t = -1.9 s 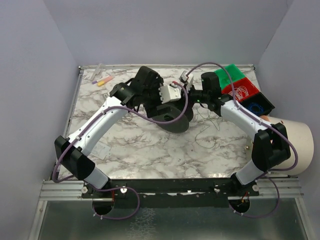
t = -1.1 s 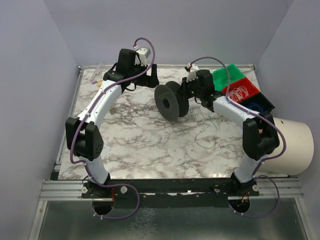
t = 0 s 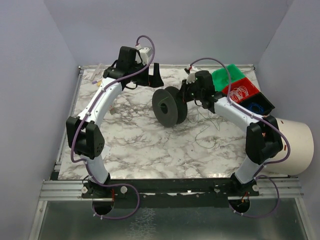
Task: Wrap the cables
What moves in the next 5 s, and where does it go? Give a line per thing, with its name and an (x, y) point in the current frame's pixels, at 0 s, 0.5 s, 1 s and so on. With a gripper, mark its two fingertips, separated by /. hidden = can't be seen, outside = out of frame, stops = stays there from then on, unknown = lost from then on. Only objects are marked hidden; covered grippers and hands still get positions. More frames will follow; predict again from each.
black cable spool: (170, 106) (171, 104) (170, 103) (166, 103) (156, 104) (151, 106) (149, 107) (149, 106) (149, 105) stops
thin green cable: (205, 125) (205, 125) (204, 125) (202, 125) (196, 125) stops
robot's left gripper: (149, 82)/(163, 84) (155, 90)/(168, 91) (152, 89)/(165, 89) (154, 86)/(167, 86) (153, 85)/(166, 85) (145, 87)/(159, 87) (140, 88)/(152, 90) (142, 96)/(145, 97) (143, 95)/(144, 95) stops
robot's right gripper: (177, 95)/(177, 95) (178, 90)/(181, 89) (173, 96)/(177, 94) (171, 97)/(175, 96) (168, 95)/(171, 94) (169, 102)/(172, 99) (171, 105)/(173, 101) (171, 111)/(173, 105) (167, 131)/(164, 123) (166, 131)/(163, 123) (169, 129)/(169, 129)

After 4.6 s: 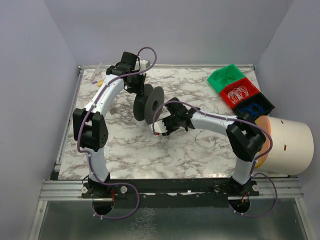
black cable spool: (149, 104) (147, 104) (149, 103) (143, 99) (143, 99) (148, 100) (153, 102) (158, 106) (163, 113) (166, 116) (173, 118)
robot's left gripper: (144, 94)/(144, 94) (141, 94)/(141, 94) (141, 93)/(141, 93) (135, 91)/(135, 91) (135, 90)/(135, 90) (143, 93)/(143, 93) (147, 93)/(147, 93) (154, 96)/(154, 96) (159, 101)/(159, 101) (156, 89)/(164, 98) (145, 99)/(155, 108)
robot's right gripper: (165, 128)/(164, 124) (173, 130)/(173, 130) (182, 128)/(182, 128) (190, 134)/(190, 134) (188, 135)/(187, 130) (177, 128)/(173, 118) (170, 114)/(168, 103) (171, 104)/(170, 93) (171, 109)/(170, 105) (174, 113)/(174, 113) (177, 117)/(177, 117)

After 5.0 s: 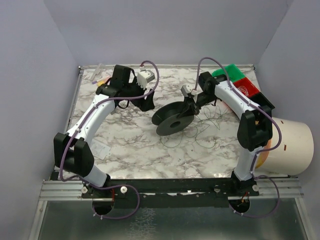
black cable spool: (173, 119) (174, 118) (174, 118) (174, 118) (173, 111) (171, 100) (159, 87) (152, 79) (153, 77) (158, 84) (161, 88)
thin green cable: (198, 128) (198, 128) (198, 128) (198, 128) (198, 128) (197, 126) (197, 124) (196, 123) (196, 123) (201, 119) (203, 117)
robot's left gripper: (145, 98)/(155, 107) (153, 105)/(160, 112) (158, 109)/(162, 114) (161, 112)/(163, 115) (163, 112)/(164, 113) (162, 88)/(162, 88) (146, 74)/(146, 74) (141, 70)/(141, 70) (142, 68)/(142, 68) (144, 74)/(144, 74) (150, 85)/(150, 85)
robot's right gripper: (177, 117)/(177, 117) (179, 117)/(179, 117) (179, 117)/(179, 117) (179, 117)/(179, 117) (179, 116)/(179, 116) (185, 110)/(184, 92) (190, 100)/(194, 81) (174, 128)/(173, 111) (165, 125)/(165, 120) (183, 94)/(183, 94) (179, 74)/(179, 74)

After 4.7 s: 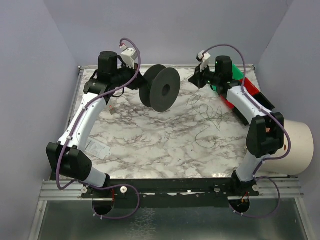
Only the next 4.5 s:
black cable spool: (160, 88) (162, 89) (159, 85) (156, 78) (156, 78) (157, 84) (159, 91) (158, 79) (160, 67) (161, 64)
thin green cable: (205, 117) (202, 117) (200, 120) (203, 123) (205, 123) (200, 126) (194, 129) (181, 134) (179, 134) (178, 132)
robot's left gripper: (147, 81)/(147, 81) (152, 87)/(152, 87) (151, 85)/(151, 85) (139, 71)/(139, 71) (139, 77)/(139, 77) (149, 92)/(149, 92) (153, 89)/(153, 89) (148, 77)/(148, 77) (148, 66)/(148, 66) (148, 63)/(148, 63)
robot's right gripper: (188, 80)/(188, 80) (174, 82)/(174, 82) (157, 107)/(157, 107) (165, 115)/(165, 115) (189, 92)/(189, 92) (188, 82)/(188, 82) (160, 99)/(160, 99) (159, 109)/(159, 109) (167, 116)/(170, 104) (163, 120)/(167, 107)

